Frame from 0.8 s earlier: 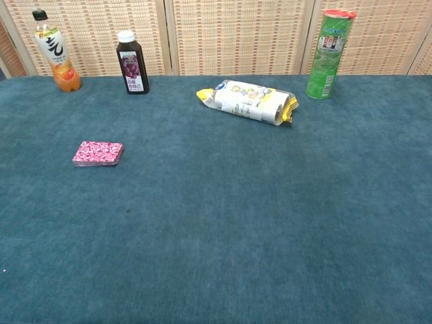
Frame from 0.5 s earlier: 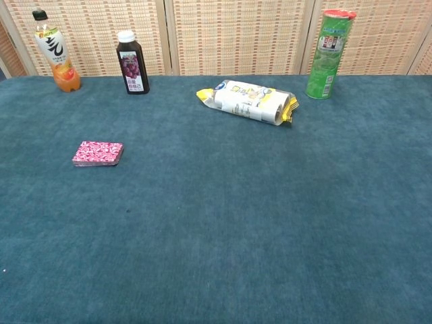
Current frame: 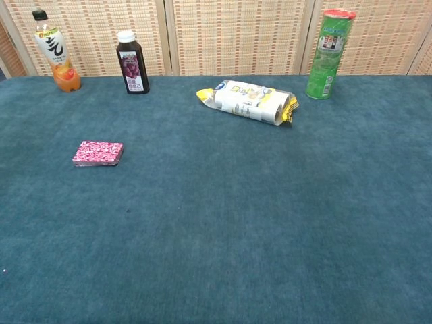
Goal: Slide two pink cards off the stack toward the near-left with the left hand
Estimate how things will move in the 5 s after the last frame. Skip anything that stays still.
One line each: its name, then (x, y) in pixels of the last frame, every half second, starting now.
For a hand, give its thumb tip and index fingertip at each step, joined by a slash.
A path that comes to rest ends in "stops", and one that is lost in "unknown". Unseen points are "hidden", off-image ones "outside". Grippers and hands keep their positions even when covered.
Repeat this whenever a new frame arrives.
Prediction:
pink patterned card: (99, 151) (99, 151) (99, 151) (99, 151) (99, 151) (99, 151) (99, 151) (99, 151) (99, 151) (99, 148) (66, 146)
left robot hand: outside (1, 151)/(20, 126) (44, 155)/(54, 126) (81, 160)/(84, 129) (94, 164)/(96, 134) (102, 168)/(104, 139) (103, 168)/(105, 140) (104, 166)/(107, 140) (105, 163)/(108, 140) (105, 159)/(109, 139) (70, 161)/(78, 136)

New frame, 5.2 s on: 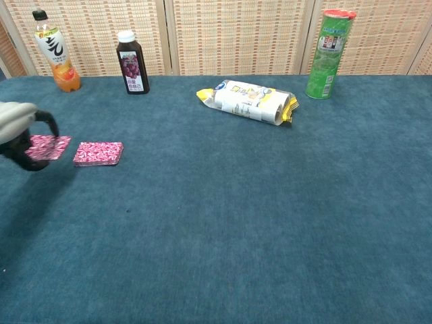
pink patterned card: (45, 147) (8, 180) (18, 187) stops
pink patterned card: (99, 152) (99, 152) (99, 152) (99, 152) (99, 152) (99, 152) (99, 152) (99, 153) (99, 150) (49, 168) (0, 205)
left robot hand: (47, 163)/(57, 136) (9, 195)/(22, 167) (20, 197)/(33, 158) (70, 171)/(80, 132) (99, 167)/(109, 134) (97, 167)/(107, 140) (97, 165)/(106, 140) (96, 166)/(105, 144) (96, 164)/(105, 140) (46, 184)/(58, 155) outside

